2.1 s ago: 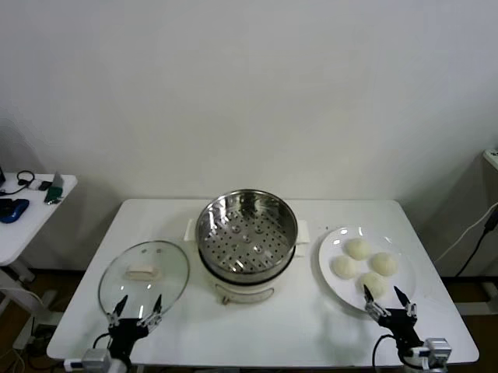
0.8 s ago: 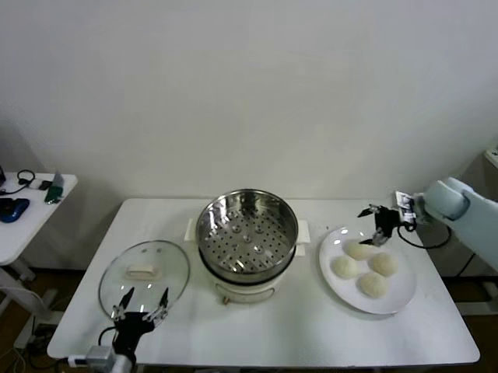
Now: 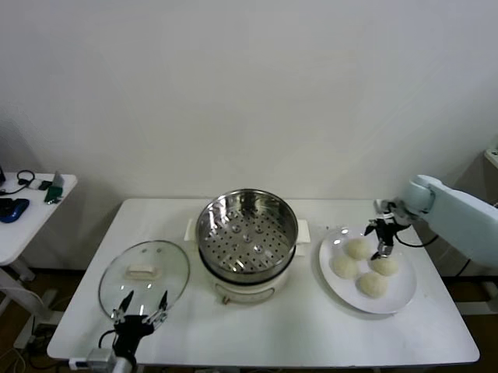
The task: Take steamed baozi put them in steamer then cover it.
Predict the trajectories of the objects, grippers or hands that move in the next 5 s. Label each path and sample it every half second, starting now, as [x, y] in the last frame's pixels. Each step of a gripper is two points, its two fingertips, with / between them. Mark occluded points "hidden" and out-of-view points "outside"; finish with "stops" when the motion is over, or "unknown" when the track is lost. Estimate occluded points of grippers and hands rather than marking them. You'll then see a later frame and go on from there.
white baozi: [358, 249] [355, 247] [350, 239] [303, 176] [253, 201] [249, 216] stops
white baozi: [345, 267] [345, 267] [345, 267] [345, 267] [345, 267] [345, 267] [345, 267] [345, 267] [345, 267] [344, 267] [345, 253]
robot's left gripper: [135, 290]/[168, 290] [136, 292]/[168, 292] [138, 292]/[171, 292] [138, 287]/[171, 288] [138, 283]/[171, 284] [137, 285]/[171, 286] [139, 284]/[172, 285] [143, 281]/[176, 283] [140, 281]/[173, 282] stops
robot's right gripper: [365, 237]/[371, 262] [358, 238]/[362, 257] [347, 213]/[354, 231] [271, 174]/[291, 189] [244, 200]/[266, 206] [242, 215]/[264, 219] [249, 190]/[277, 201] [342, 200]/[358, 227] [354, 243]/[363, 271] [347, 254]/[353, 280] [347, 248]/[351, 269]

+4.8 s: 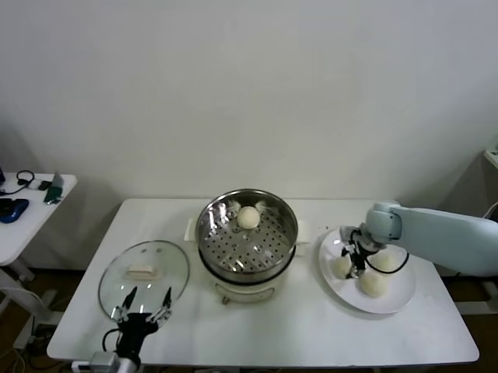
white baozi: [344, 267] [345, 232] [278, 211] [235, 217] [222, 232] stops
white baozi: [373, 284] [373, 284] [373, 284] [373, 284] [373, 284] [373, 284] [373, 284] [372, 284] [372, 283] [370, 278] [346, 228]
robot's left gripper: [138, 285]/[171, 285] [141, 281]/[174, 281] [142, 277]/[175, 278] [137, 278]/[170, 278] [137, 279]/[171, 279] [140, 277]/[173, 277] [143, 275]/[176, 276] [141, 280]/[175, 280] stops
robot's right gripper: [347, 259]/[351, 279] [339, 203]/[344, 224] [263, 189]/[269, 212] [228, 214]/[234, 236] [222, 223]/[229, 246] [245, 206]/[254, 233] [353, 221]/[365, 250] [374, 260]/[386, 289] [374, 270]/[384, 298] [369, 271]/[378, 293] [342, 202]/[357, 222]

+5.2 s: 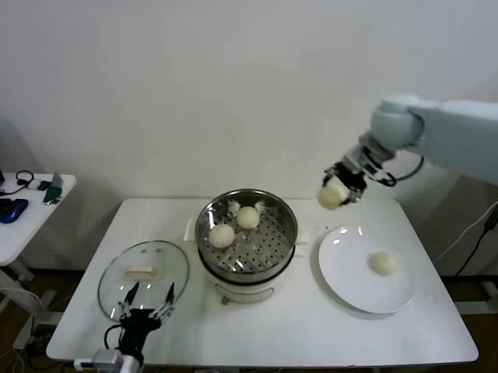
white baozi: [331, 197] [260, 231] [244, 260] stops
white baozi: [384, 263] [384, 263] [384, 263] [384, 263] [384, 263] [384, 263] [383, 263] [382, 263] [373, 241] [344, 219] [290, 220]
robot's right gripper: [307, 185]/[327, 203] [246, 236]/[271, 245] [236, 256]/[260, 261] [242, 230]/[273, 238] [349, 189]/[372, 213] [386, 228]/[399, 255] [389, 249]/[398, 275] [386, 254]/[393, 275] [382, 241]/[388, 259] [332, 184]/[340, 206] [284, 207]/[292, 229]

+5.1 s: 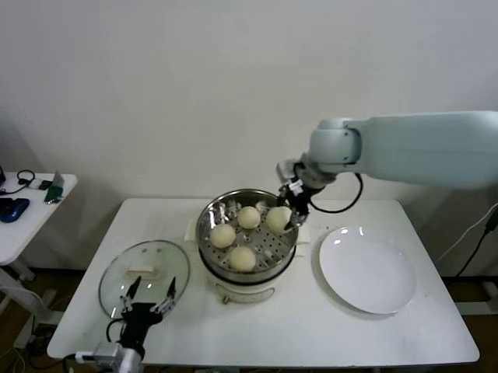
white baozi: [279, 220] [271, 233] stops
robot's left gripper: [142, 275]/[176, 276] [142, 275]/[176, 275] [141, 274]/[175, 274] [142, 269]/[176, 270] [141, 260]/[175, 262] [137, 252]/[172, 257] [116, 246]/[151, 256] [113, 259]/[133, 275] [126, 263]/[138, 280] [130, 253]/[139, 270] [134, 253]/[139, 264]
robot's right gripper: [280, 213]/[288, 235] [272, 224]/[280, 244] [269, 213]/[276, 240] [280, 172]/[276, 201] [325, 155]/[305, 177] [363, 194]/[336, 206] [387, 266]/[357, 270] [392, 295]/[362, 295] [394, 307]/[363, 305] [396, 311]/[365, 309] [395, 313]/[364, 310]

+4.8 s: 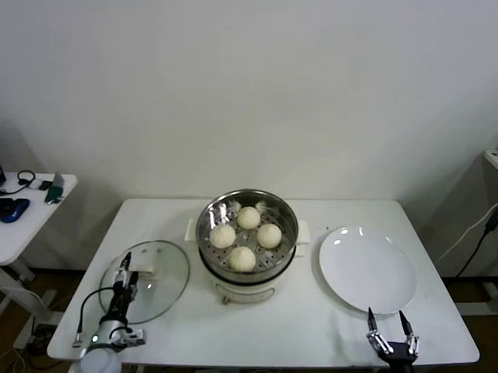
glass lid with cream handle: [144, 281] [144, 281] [141, 280] [129, 245] [150, 222] [198, 222] [237, 222] [246, 227] [250, 230] stops
robot's left gripper: [131, 251]/[139, 266] [136, 258]/[138, 263] [134, 257]/[135, 258] [109, 216]/[111, 218] [133, 189]/[134, 191] [188, 188]/[189, 190] [231, 191]/[232, 193] [246, 198]/[247, 200] [243, 202]/[243, 204] stops

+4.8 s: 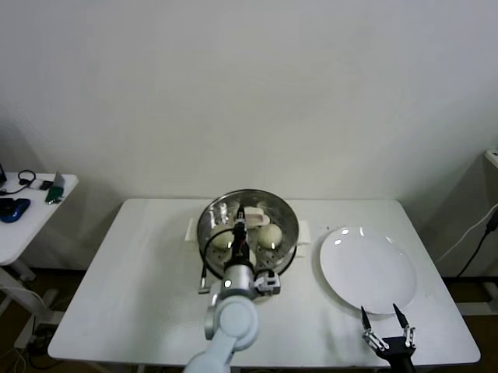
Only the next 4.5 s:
robot's left gripper: [243, 205]/[243, 207] [245, 204]/[246, 211] [231, 199]/[239, 220] [197, 193]/[226, 213] [145, 233]/[181, 239] [137, 268]/[170, 269] [134, 279]/[166, 279] stops
robot's right gripper: [390, 306]/[358, 309] [389, 306]/[357, 309] [388, 304]/[356, 306] [392, 296]/[360, 297] [395, 291]/[362, 291] stops

